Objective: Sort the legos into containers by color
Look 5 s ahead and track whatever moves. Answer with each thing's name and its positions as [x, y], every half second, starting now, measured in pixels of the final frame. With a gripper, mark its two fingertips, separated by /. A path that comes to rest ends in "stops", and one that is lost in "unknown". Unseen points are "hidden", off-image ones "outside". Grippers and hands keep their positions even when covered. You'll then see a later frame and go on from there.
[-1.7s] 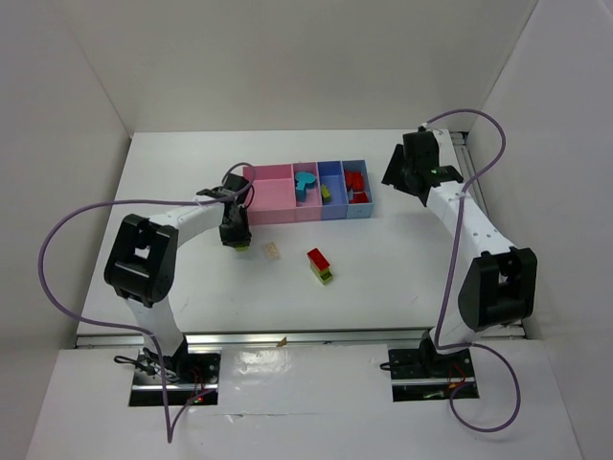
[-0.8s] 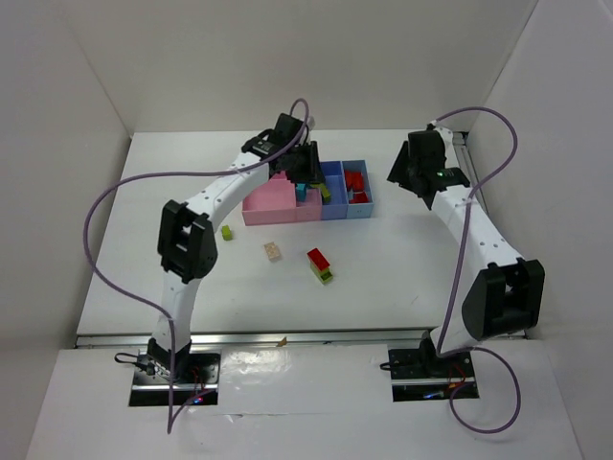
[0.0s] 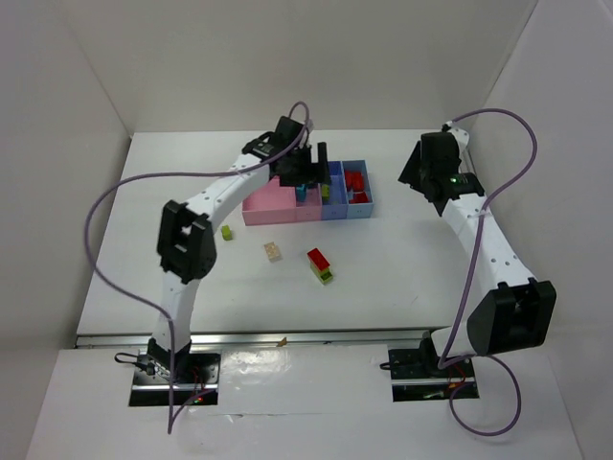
small lime green brick: [226, 232] [226, 232] [227, 233] [222, 218] [295, 179] [331, 179] stops
beige brick: [272, 251] [272, 251] [272, 251] [272, 251] [272, 251] [272, 251] [272, 251] [272, 251] [271, 251] [280, 235] [301, 202]
robot's left gripper: [300, 184]/[328, 181] [215, 236]/[241, 227] [214, 241]/[234, 233] [218, 224]/[225, 221] [293, 176]/[300, 176] [328, 184]/[336, 184] [321, 188]/[342, 186] [260, 238]/[289, 235] [260, 252]/[283, 246] [265, 251]/[275, 249] [312, 179]/[323, 178]
robot's right gripper: [409, 175]/[428, 184] [395, 180]/[414, 188] [394, 179]/[413, 187] [394, 179]/[413, 187] [396, 178]/[415, 186] [405, 177]/[424, 186] [406, 185]/[425, 193] [395, 186]/[414, 194] stops

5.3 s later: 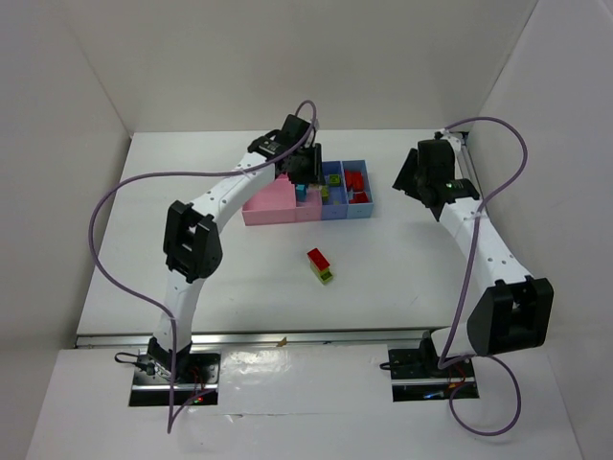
beige brick: [313, 185] [303, 187] [253, 192] hidden [255, 197] stops
red brick: [318, 259] [318, 259] [318, 259] [318, 259] [318, 259] [318, 259] [319, 259] [319, 260] [319, 260] [318, 260] [312, 234]
long lime green brick: [322, 273] [322, 273] [322, 273] [322, 273] [322, 273] [322, 273] [322, 273] [322, 273] [322, 273] [320, 274] [317, 247]
square lime green brick: [319, 267] [319, 267] [319, 267] [319, 267] [319, 267] [319, 267] [319, 267] [319, 267] [319, 267] [319, 268] [314, 241]
robot's left gripper: [311, 182]/[322, 182] [299, 185]/[308, 183] [273, 183]/[300, 179] [296, 240]/[326, 240] [300, 257]/[328, 253] [307, 261]/[327, 258] [309, 261]/[323, 259] [305, 261]/[331, 260] [301, 263]/[329, 258] [311, 264]/[323, 262] [308, 231]/[320, 229]
robot's right gripper: [400, 182]/[419, 191] [401, 184]/[420, 193] [383, 192]/[403, 198] [382, 201]/[402, 207] [384, 202]/[405, 208] [386, 201]/[406, 207] [386, 203]/[406, 209] [386, 203]/[406, 209] [387, 203]/[408, 208] [390, 209]/[411, 214] [377, 213]/[398, 217]

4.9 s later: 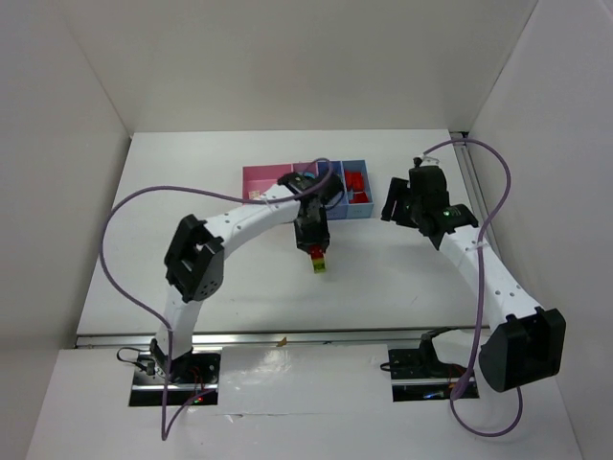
red brick: [316, 249] [297, 179] [300, 180] [300, 182] [296, 182] [284, 172] [329, 174] [350, 179] [355, 184] stops
long lime green brick: [318, 264] [312, 189] [317, 193] [316, 195] [314, 193] [337, 173] [392, 172] [418, 185] [418, 189] [405, 193] [361, 184]
square lime green brick: [317, 258] [305, 185] [309, 186] [308, 189] [308, 187] [331, 170] [389, 168] [416, 181] [417, 185] [403, 188] [355, 179]
robot's left gripper: [310, 251]/[321, 249] [300, 184]/[307, 184] [305, 182]/[306, 183] [306, 185]/[306, 186] [301, 183]/[301, 183] [286, 175]/[289, 173] [328, 177]/[334, 176] [347, 181]/[354, 178] [351, 177]/[366, 171] [338, 176]/[353, 169] [320, 176]/[322, 172]
robot's right gripper: [385, 212]/[406, 216] [341, 183]/[356, 182] [327, 188]/[331, 186] [317, 201]/[318, 198] [317, 197]/[318, 196] [335, 179]/[342, 180] [389, 176]/[398, 180] [417, 190]/[426, 196] [417, 195]/[426, 200] [402, 197]/[412, 202] [359, 189]/[365, 189]

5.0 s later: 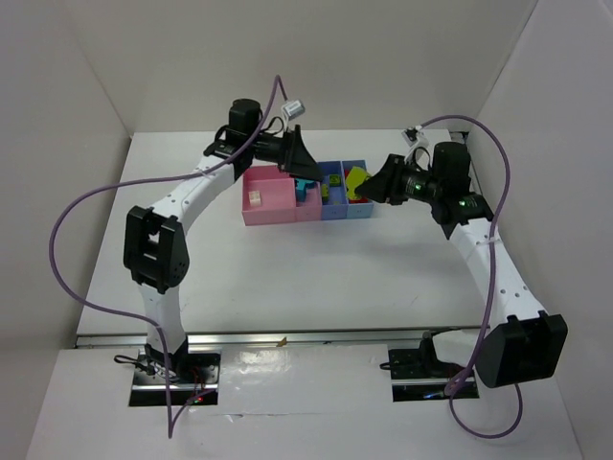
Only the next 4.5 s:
long lime green brick: [358, 183] [346, 193] [344, 195] [344, 195] [349, 189] [350, 176] [333, 177] [336, 194] stops
square lime green brick: [351, 178] [339, 186] [338, 186] [338, 185] [326, 173] [314, 157] [300, 178] [311, 166] [327, 190] [326, 189]
robot's left gripper: [322, 178]/[324, 175] [333, 186]/[330, 181] [339, 189]/[334, 187] [340, 191]/[338, 191] [323, 181]/[321, 178] [309, 169]/[314, 167] [295, 180]/[303, 178] [311, 167]/[318, 166] [325, 184]/[340, 180] [316, 169]/[339, 165]
robot's right gripper: [357, 189]/[363, 189] [346, 197]/[349, 196] [345, 198]/[347, 197] [344, 197]/[347, 197] [348, 195]/[352, 195] [344, 177]/[352, 178] [326, 170]/[342, 173] [346, 162]/[374, 167] [398, 175]/[429, 188] [408, 187]/[439, 202]

